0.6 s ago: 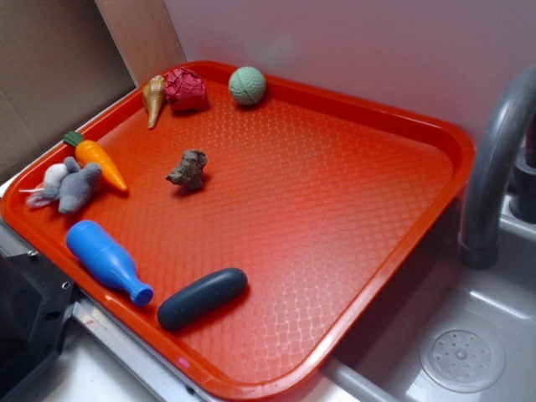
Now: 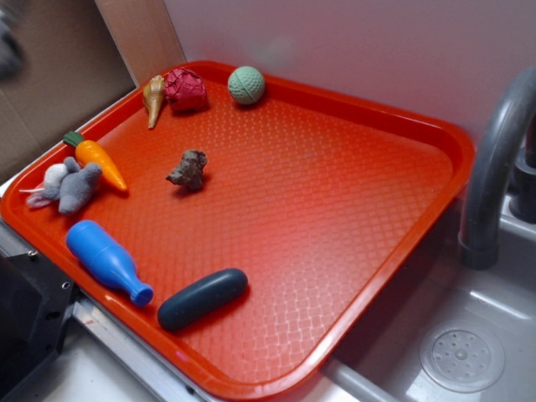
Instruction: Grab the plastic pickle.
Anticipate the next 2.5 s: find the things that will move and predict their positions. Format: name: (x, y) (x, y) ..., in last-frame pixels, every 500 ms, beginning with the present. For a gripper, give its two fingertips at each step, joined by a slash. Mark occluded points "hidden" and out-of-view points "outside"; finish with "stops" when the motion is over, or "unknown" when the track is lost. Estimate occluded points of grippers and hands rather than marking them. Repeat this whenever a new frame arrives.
dark green plastic pickle: (203, 298) (203, 298) (203, 298) (201, 284) (152, 173) (104, 62)
robot's right gripper: outside (118, 175)/(135, 222) (196, 278)/(213, 340) (212, 292)/(226, 334) (207, 282)/(218, 317) (135, 95)/(157, 110)

